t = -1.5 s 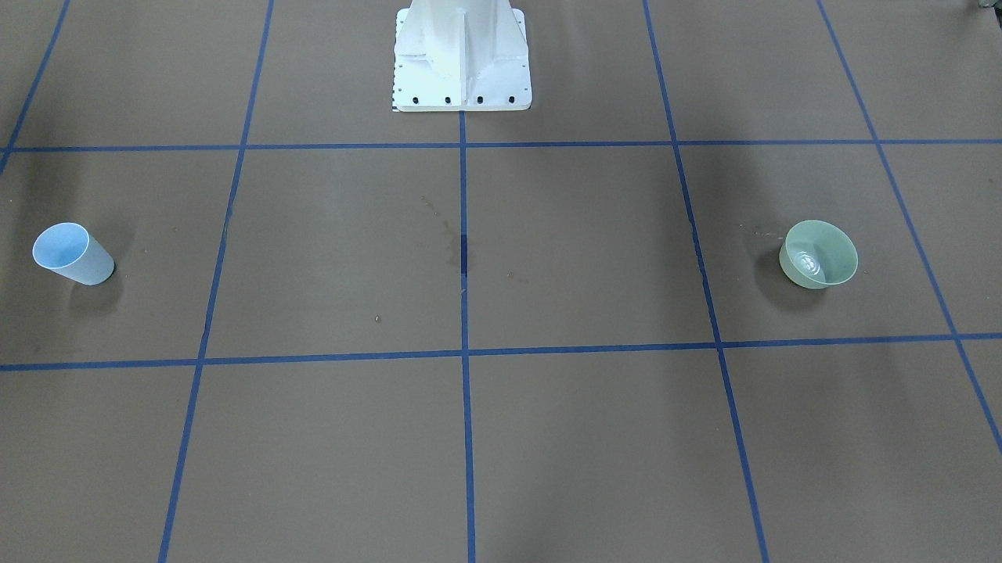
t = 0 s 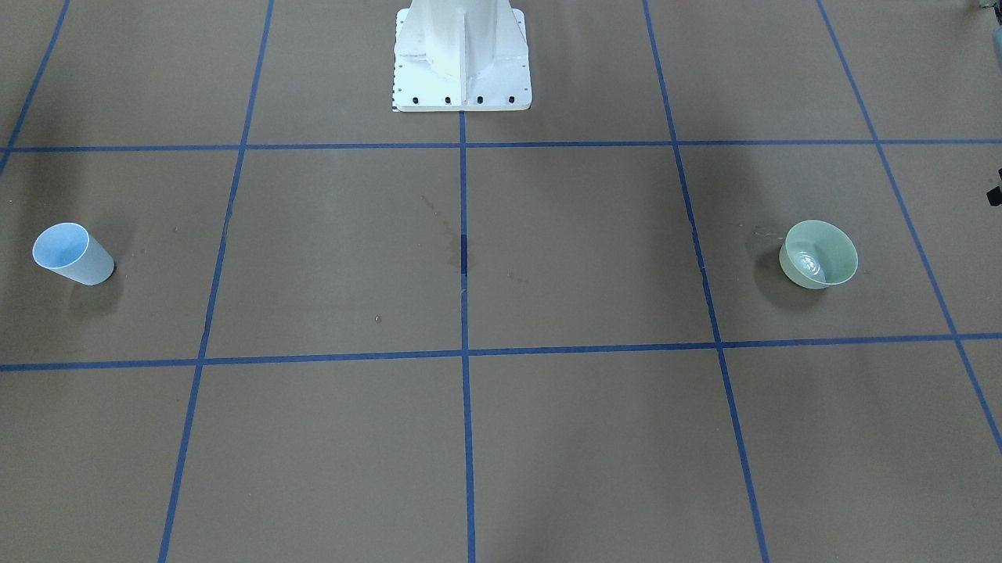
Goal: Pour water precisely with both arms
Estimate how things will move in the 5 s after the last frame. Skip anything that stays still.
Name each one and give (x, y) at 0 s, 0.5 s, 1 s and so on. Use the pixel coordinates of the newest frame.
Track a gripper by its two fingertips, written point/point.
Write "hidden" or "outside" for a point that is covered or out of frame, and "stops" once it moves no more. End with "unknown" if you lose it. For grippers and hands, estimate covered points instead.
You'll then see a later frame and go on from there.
pale green bowl: (819, 255) (819, 255) (819, 255) (819, 255) (819, 255) (792, 258) (758, 261) (670, 254) (572, 245) (475, 237) (454, 235)
robot's left gripper: outside/(996, 203) outside/(962, 215) (932, 241)/(879, 235) (893, 259)/(843, 253) (873, 263)/(831, 258) (836, 261)/(834, 260) (778, 265)/(777, 265) (636, 244)/(635, 244) (521, 234)/(519, 234) (491, 235)/(490, 235) (489, 234)/(488, 234)

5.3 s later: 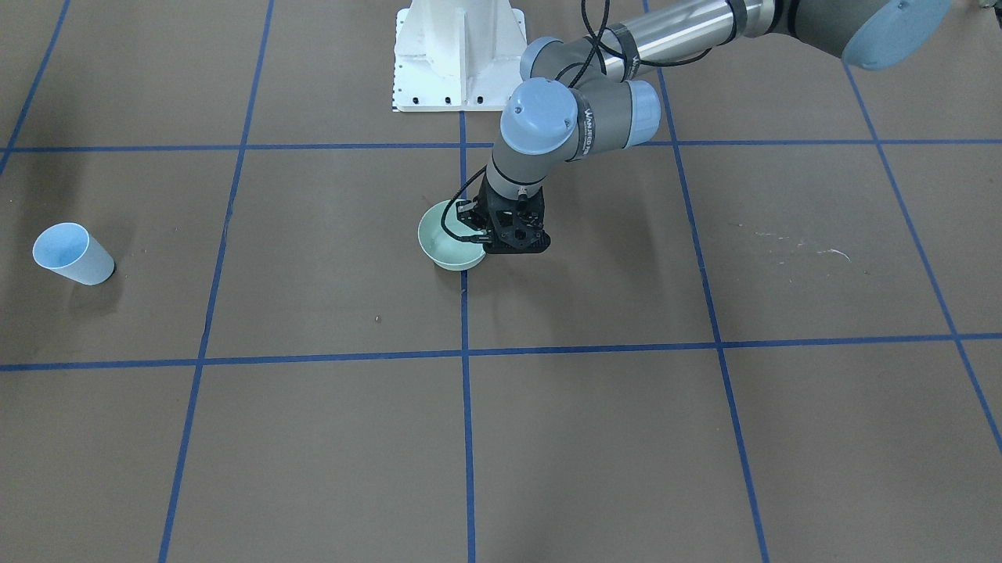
robot's left gripper: (491, 235)/(490, 235) (494, 237)/(492, 237) (512, 239)/(481, 239) (523, 219)/(469, 215) (529, 211)/(474, 206) (541, 224)/(485, 222) stops
robot's right gripper: outside outside outside outside outside (21, 203)/outside (63, 213)/(8, 248) (74, 215)/(23, 249) (83, 219)/(33, 251) (92, 223)/(42, 254) (102, 229)/(50, 259)

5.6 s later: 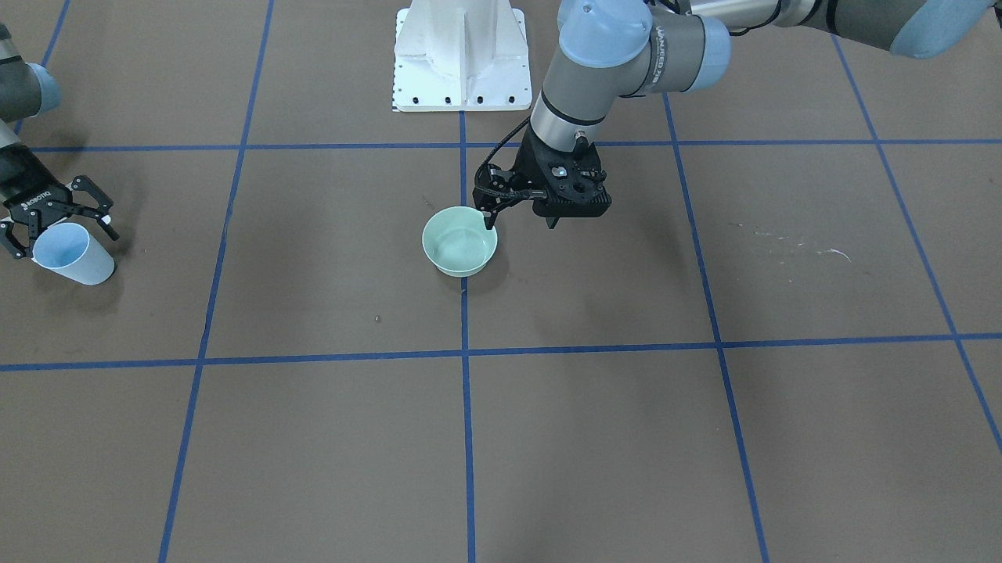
light blue cup: (74, 253) (74, 253) (74, 253) (74, 253) (83, 255) (94, 258) (117, 258) (225, 245) (333, 231) (381, 208) (407, 196)
robot's left gripper: (548, 225)/(491, 225) (549, 226)/(492, 226) (551, 227)/(494, 227) (552, 227)/(495, 228) (553, 227)/(496, 228) (556, 228)/(499, 230) (566, 234)/(507, 236) (635, 268)/(574, 267) (741, 307)/(678, 306) (778, 320)/(714, 320) (787, 321)/(723, 320)
robot's right gripper: (117, 240)/(66, 270) (112, 245)/(60, 274) (106, 250)/(53, 278) (109, 248)/(57, 276) (110, 249)/(63, 275) (116, 254)/(76, 277) (157, 262)/(117, 287) (217, 264)/(177, 291) (351, 237)/(319, 262) (409, 202)/(378, 224) (435, 188)/(405, 209)

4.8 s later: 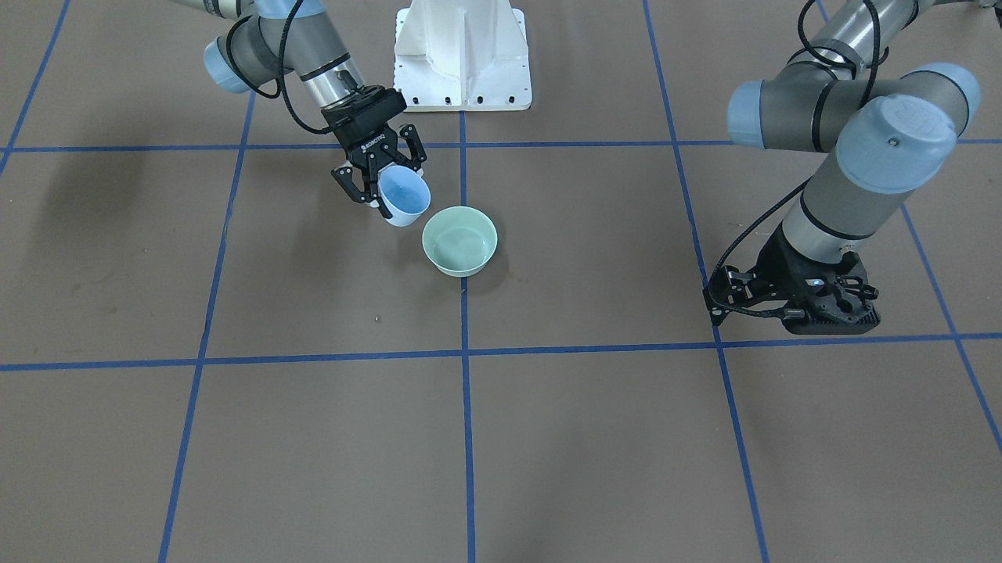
light blue cup: (402, 195) (411, 197) (420, 198) (428, 201) (430, 203) (426, 203) (421, 204) (417, 204) stops
robot's left gripper: (780, 321)/(716, 320) (796, 321)/(732, 319) stops
robot's right gripper: (421, 195)/(391, 217) (437, 189)/(408, 210) (436, 195)/(406, 215) (439, 198)/(409, 218) (440, 199)/(411, 218) (436, 198)/(408, 217) (435, 199)/(410, 218) (431, 200)/(407, 220) stops

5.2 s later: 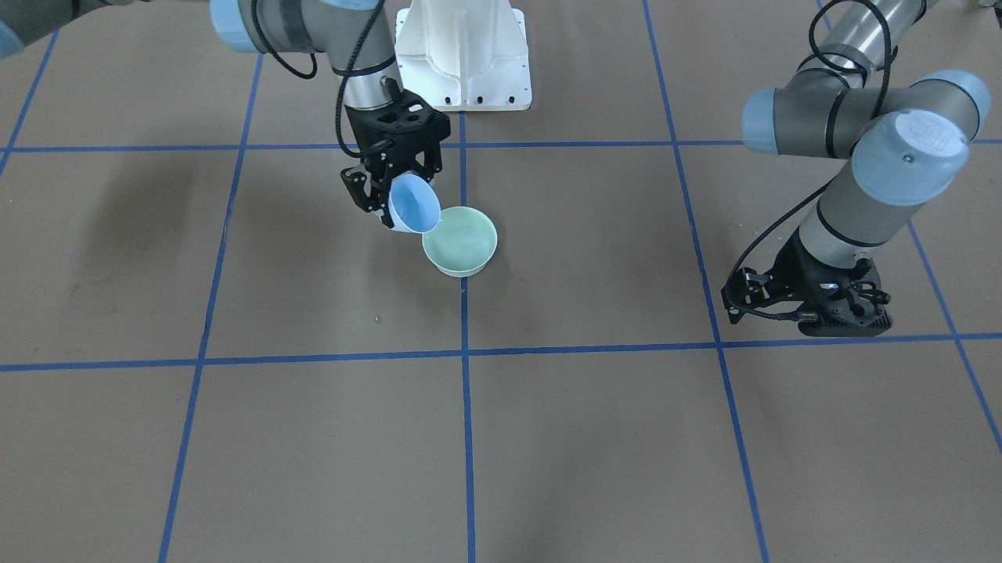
light blue cup: (412, 205) (297, 215) (182, 224) (109, 231) (49, 237) (53, 249) (72, 263) (82, 269) stops
robot's right gripper: (426, 203)/(392, 224) (339, 221)/(302, 245) (201, 227)/(160, 251) (111, 232)/(72, 256) (74, 235)/(35, 259) (82, 249)/(43, 275) (103, 264)/(63, 290) (117, 266)/(79, 292) (119, 266)/(81, 292) (116, 259)/(74, 288) (101, 240)/(49, 274)

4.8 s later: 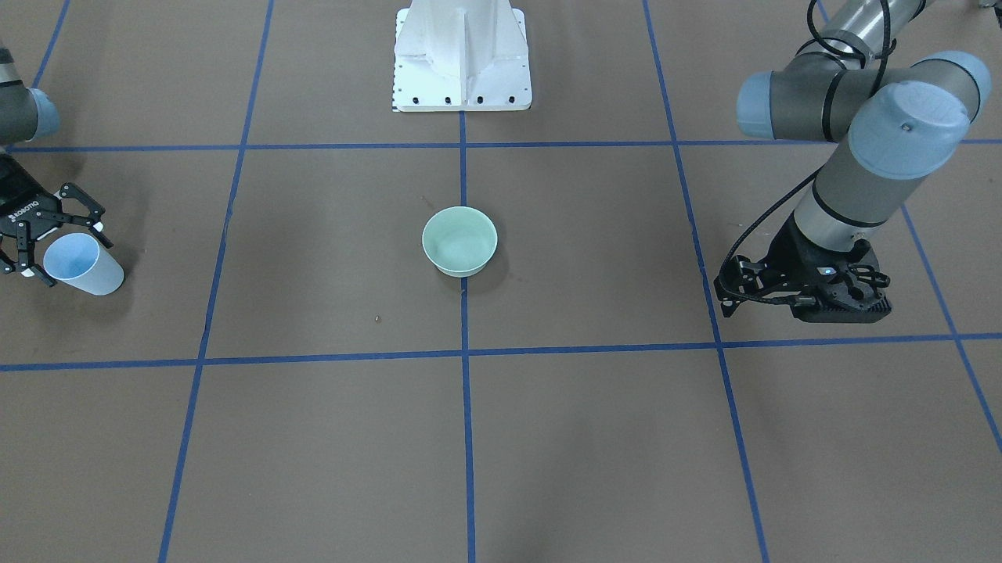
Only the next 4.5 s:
pale green bowl: (460, 241) (460, 241) (460, 241) (460, 241) (460, 241) (460, 241) (460, 240) (460, 236) (488, 245) (523, 258)
robot's left gripper: (791, 313)/(727, 312) (792, 312)/(728, 311) (785, 310)/(721, 309) (716, 282)/(656, 284) (587, 230)/(531, 232) (541, 233)/(489, 233) (527, 243)/(484, 243) (506, 235)/(489, 235) (499, 232)/(498, 232) (570, 256)/(569, 256)
robot's right gripper: (112, 249)/(61, 284) (84, 223)/(32, 257) (51, 191)/outside outside outside outside outside outside outside outside

